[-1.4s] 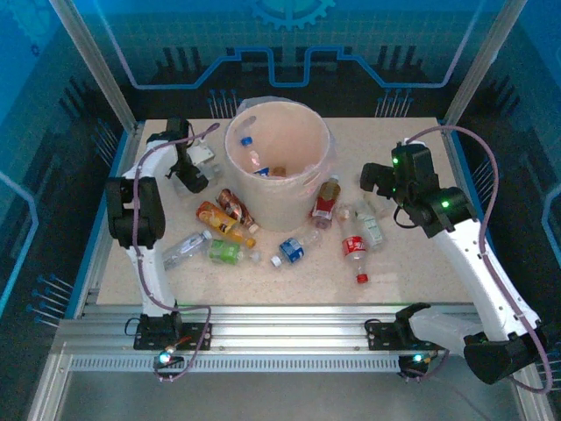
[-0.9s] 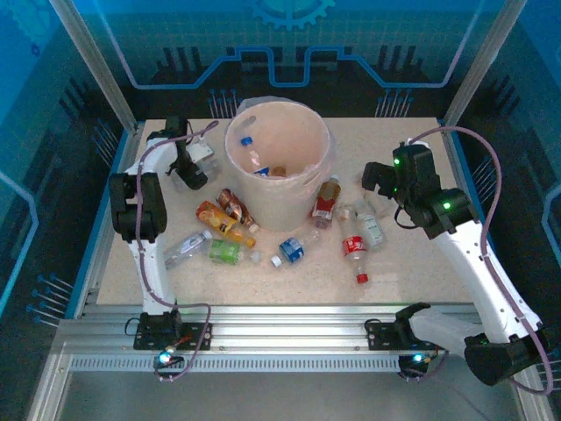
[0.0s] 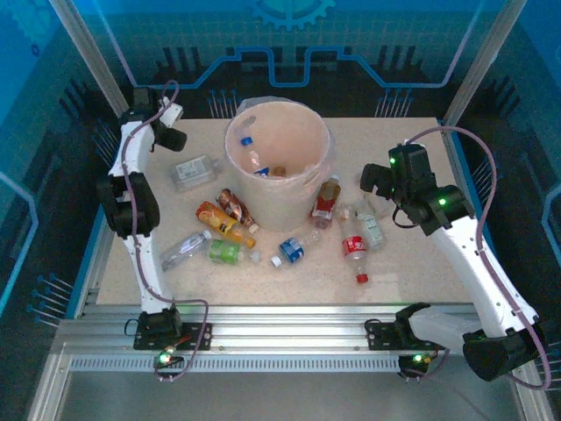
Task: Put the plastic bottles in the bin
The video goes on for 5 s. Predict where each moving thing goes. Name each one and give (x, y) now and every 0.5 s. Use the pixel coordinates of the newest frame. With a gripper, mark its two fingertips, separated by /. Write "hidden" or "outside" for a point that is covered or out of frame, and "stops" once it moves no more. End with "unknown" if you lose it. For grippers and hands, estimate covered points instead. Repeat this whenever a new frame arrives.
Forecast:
clear square bottle with white label: (195, 172) (198, 176) (200, 179) (202, 182) (202, 182) (202, 182) (199, 181) (189, 166) (181, 137) (209, 105) (284, 113)
left gripper: (181, 143)/(171, 132) (183, 149)/(169, 137) (185, 154)/(167, 143) (190, 161)/(168, 149) (208, 170)/(185, 159) (216, 177)/(192, 166) (215, 181)/(191, 170) (205, 168)/(180, 159) (195, 142)/(169, 136) (222, 115)/(193, 114) (292, 125)/(266, 120)
right gripper: (365, 179)/(387, 186) (364, 182)/(386, 189) (363, 185)/(386, 192) (362, 187)/(385, 194) (363, 187)/(385, 194) (363, 188)/(386, 195) (363, 188)/(386, 195) (363, 187)/(385, 194) (362, 187)/(385, 194) (363, 189)/(386, 196) (365, 192)/(388, 199)

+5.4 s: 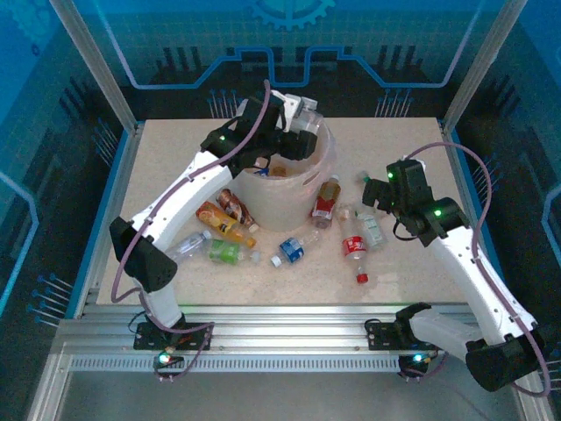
clear square bottle with white label: (302, 130) (298, 151) (296, 161) (296, 168) (296, 173) stops
clear bottle with green neck ring: (375, 196) (375, 196) (375, 196) (376, 195) (377, 195) (379, 194) (381, 193) (383, 190) (385, 188) (381, 164) (375, 135)
left gripper: (311, 142)/(287, 137) (307, 157)/(284, 151) (309, 163)/(285, 158) (306, 157)/(280, 152) (299, 152)/(270, 147) (278, 154)/(247, 151) (257, 156)/(223, 155) (234, 157)/(202, 160) (211, 158)/(180, 166) (200, 168)/(170, 179) (191, 180)/(164, 195)
right gripper: (366, 194)/(389, 200) (371, 195)/(393, 201) (373, 197)/(396, 200) (370, 192)/(395, 195) (367, 189)/(395, 190) (368, 190)/(397, 191) (369, 190)/(398, 191) (371, 190)/(398, 190) (373, 190)/(399, 190) (368, 170)/(394, 170) (360, 145)/(387, 146)

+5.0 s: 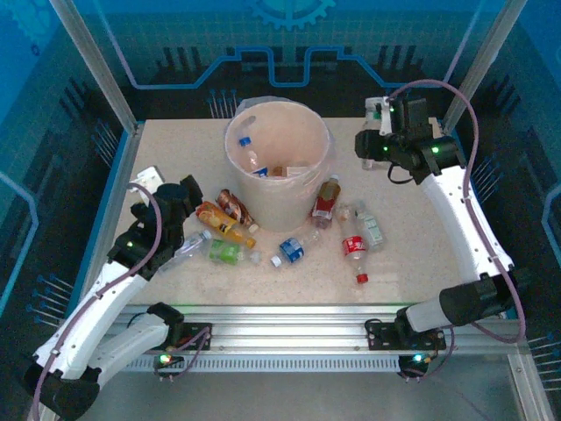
clear bottle with green neck ring: (375, 135) (322, 122) (289, 121) (287, 135) (285, 149) (280, 158) (273, 164) (266, 165) stops
left gripper: (191, 180)/(164, 195) (192, 181)/(164, 196) (192, 182)/(165, 196) (193, 182)/(166, 196) (193, 182)/(166, 196) (195, 185)/(167, 199) (195, 190)/(168, 199) (190, 219)/(171, 204) (181, 246)/(169, 222) (171, 273)/(168, 239) (170, 276)/(166, 242)
right gripper: (360, 145)/(387, 146) (309, 136)/(335, 132) (279, 135)/(302, 129) (278, 147)/(300, 140) (278, 159)/(298, 151) (274, 165)/(300, 154) (272, 153)/(296, 142) (286, 135)/(312, 127) (307, 145)/(333, 140) (328, 156)/(354, 153) (332, 160)/(358, 158)

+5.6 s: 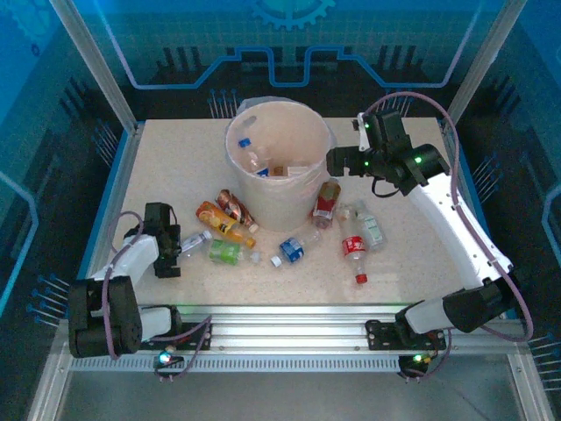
slim clear bottle with white cap: (181, 251) (181, 252) (173, 238) (156, 201) (157, 159) (209, 119) (266, 111) (281, 139) (281, 159) (279, 164) (279, 165)
left gripper: (170, 274)/(165, 241) (169, 272)/(164, 243) (165, 255)/(160, 230) (154, 215)/(150, 190) (153, 170)/(157, 144) (197, 128)/(213, 104) (257, 115)/(269, 101) (291, 140)/(274, 137) (301, 152)/(273, 149) (295, 133)/(264, 131) (266, 139)/(233, 142)
right gripper: (331, 163)/(358, 161) (332, 166)/(358, 164) (333, 169)/(359, 167) (337, 172)/(362, 172) (344, 178)/(368, 179) (351, 183)/(376, 187) (357, 187)/(381, 192) (359, 190)/(383, 195) (359, 191)/(383, 196) (359, 198)/(383, 202) (356, 215)/(380, 217)

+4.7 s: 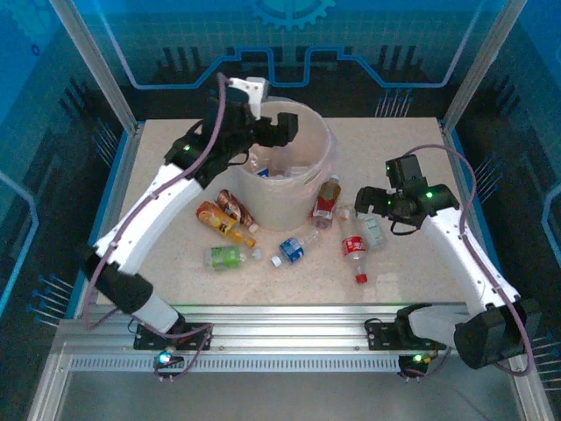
clear bottle with white and green label: (370, 226) (370, 226) (370, 226) (370, 226) (376, 224) (377, 218) (363, 181) (350, 143) (329, 114) (288, 122) (287, 141)
left gripper: (290, 122)/(258, 120) (250, 150)/(216, 156) (242, 153)/(209, 162) (235, 155)/(202, 167) (234, 154)/(202, 167) (232, 153)/(201, 166) (226, 158)/(195, 172) (220, 164)/(190, 179) (215, 169)/(186, 185) stops
right gripper: (359, 202)/(383, 205) (353, 225)/(378, 225) (357, 226)/(383, 226) (359, 226)/(387, 226) (363, 225)/(390, 224) (362, 220)/(390, 220) (349, 189)/(377, 189) (336, 158)/(364, 159) (317, 133)/(343, 133) (277, 137)/(301, 130) (277, 152)/(300, 143)

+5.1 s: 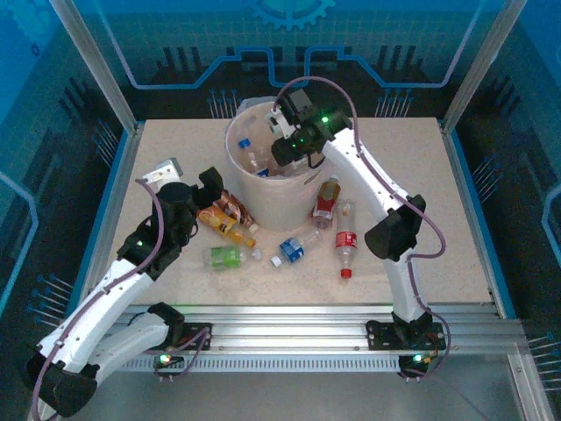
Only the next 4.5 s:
clear bottle with white and green label: (288, 145) (288, 152) (293, 155) stops
left gripper: (211, 172)/(182, 188) (209, 173)/(181, 189) (209, 177)/(181, 192) (210, 181)/(182, 194) (212, 193)/(186, 198) (220, 225)/(198, 209) (228, 241)/(207, 221) (230, 260)/(214, 234) (228, 276)/(217, 245) (229, 276)/(220, 248)
right gripper: (277, 154)/(300, 146) (275, 160)/(299, 150) (271, 155)/(296, 143) (281, 140)/(307, 131) (332, 164)/(357, 161) (372, 197)/(394, 202) (378, 198)/(401, 204) (383, 200)/(406, 207) stops

